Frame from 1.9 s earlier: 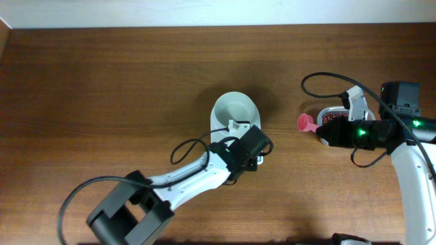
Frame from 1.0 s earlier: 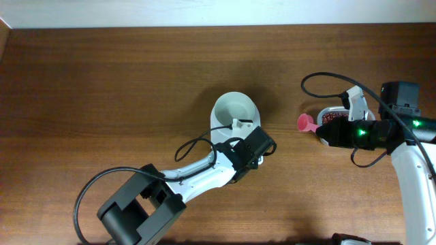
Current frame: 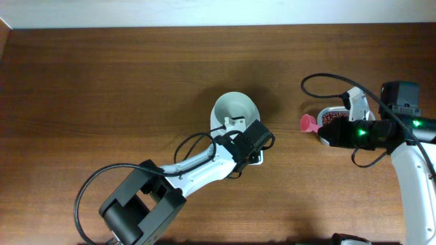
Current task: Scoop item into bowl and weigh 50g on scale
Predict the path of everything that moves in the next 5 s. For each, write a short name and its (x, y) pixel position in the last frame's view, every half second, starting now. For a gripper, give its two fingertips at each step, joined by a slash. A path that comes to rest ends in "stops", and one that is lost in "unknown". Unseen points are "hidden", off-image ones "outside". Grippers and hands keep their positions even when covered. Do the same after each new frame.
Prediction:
pink measuring scoop: (312, 125) (313, 125) (313, 123) (316, 121) (326, 118) (328, 110) (331, 101) (340, 94) (354, 93) (357, 115) (361, 127)
robot's left gripper: (240, 152)/(240, 152) (240, 152)/(240, 152) (238, 150)/(238, 150) (192, 105)/(192, 105) (135, 103)/(135, 103) (123, 90)/(123, 90) (30, 44)/(30, 44) (24, 43)/(24, 43) (44, 33)/(44, 33) (109, 76)/(109, 76) (101, 38)/(101, 38)
robot's right gripper: (321, 132)/(321, 132) (322, 132)/(322, 132) (322, 132)/(322, 132) (323, 127)/(323, 127) (333, 124)/(334, 124) (333, 119)/(333, 119) (334, 117)/(334, 117) (339, 106)/(339, 106) (359, 117)/(359, 117) (374, 120)/(374, 120) (361, 135)/(361, 135)

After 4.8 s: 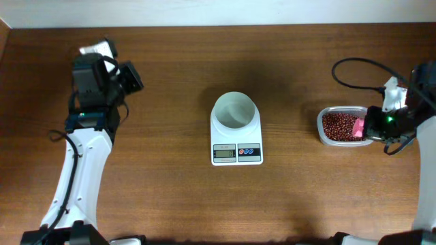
pink measuring scoop: (360, 128) (362, 125) (361, 127) (360, 128) (356, 130) (357, 128) (352, 131) (351, 128) (353, 128) (360, 129) (356, 130)
robot's left gripper: (129, 62)/(129, 62) (102, 39)/(102, 39) (113, 53)/(113, 53) (115, 57)/(115, 57) stops
robot's right gripper: (365, 133)/(365, 133) (366, 128)/(366, 128) (366, 129)/(367, 129) (365, 130)/(365, 130) (357, 136)/(357, 136) (367, 132)/(367, 132) (357, 136)/(357, 136) (356, 134)/(356, 134) (364, 136)/(365, 136) (370, 138)/(370, 138) (368, 139)/(368, 140)

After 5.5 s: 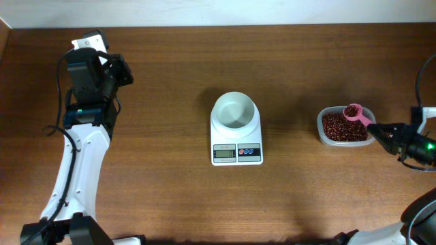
pink measuring scoop: (358, 115) (340, 100) (274, 102) (249, 99) (248, 87) (249, 109) (246, 109) (243, 105) (236, 103) (243, 91) (308, 111)
robot's left gripper: (114, 56)/(115, 56) (114, 56)/(115, 56) (114, 56)/(115, 56) (114, 56)/(115, 56) (114, 58)/(117, 57) (101, 62)/(130, 54) (90, 70)/(121, 57) (101, 96)/(130, 82) stops
robot's right gripper: (369, 127)/(369, 127) (351, 113)/(351, 113) (291, 111)/(291, 111) (260, 104)/(260, 104) (261, 96)/(261, 96) (261, 113)/(261, 113) (255, 114)/(255, 114) (253, 111)/(253, 111) (248, 110)/(248, 110) (256, 97)/(256, 97) (348, 131)/(348, 131)

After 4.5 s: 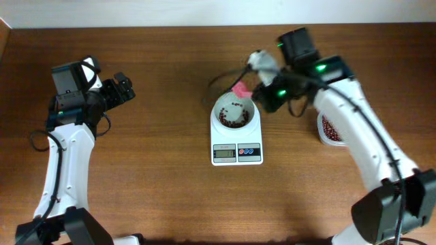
pink measuring scoop: (243, 91) (308, 111) (373, 132) (368, 129) (362, 129) (358, 127) (362, 129) (360, 132) (363, 133) (366, 134) (369, 136)
robot's right gripper: (256, 97)/(256, 97) (348, 131)/(348, 131) (379, 133)/(379, 133) (373, 131)/(373, 131) (364, 131)/(370, 132) (361, 127)/(374, 129) (361, 129)/(369, 130) (355, 137)/(365, 139) (358, 139)/(361, 139) (361, 139)/(361, 139) (369, 136)/(369, 136)

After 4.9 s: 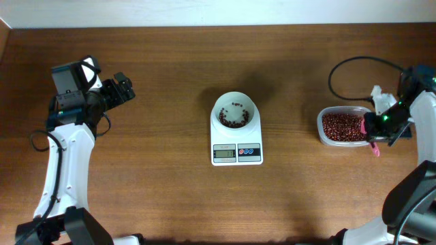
pink measuring scoop: (369, 135) (370, 139) (372, 142) (374, 141) (371, 138) (368, 136) (365, 133) (362, 133) (361, 135) (358, 134) (355, 132)
robot's right gripper: (368, 139)/(368, 139) (363, 139)/(365, 139) (350, 143)/(367, 144) (349, 138)/(375, 143) (349, 125)/(380, 134) (380, 132)/(407, 155) (371, 133)/(379, 149) (366, 124)/(374, 139) (356, 144)/(365, 166) (348, 138)/(352, 156) (340, 135)/(342, 144)

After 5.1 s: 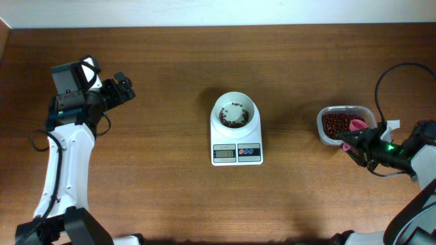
pink measuring scoop: (355, 131) (348, 125) (346, 125) (346, 126) (345, 127) (345, 127) (344, 127) (345, 127) (347, 127) (362, 126) (376, 125)
robot's right gripper: (339, 135)/(341, 143) (340, 127)/(341, 134) (336, 116)/(342, 128) (345, 118)/(354, 132) (345, 126)/(349, 135) (346, 124)/(349, 131) (344, 128)/(345, 129) (336, 127)/(339, 133) (339, 127)/(339, 128) (337, 131)/(337, 132) (370, 117)/(370, 117)

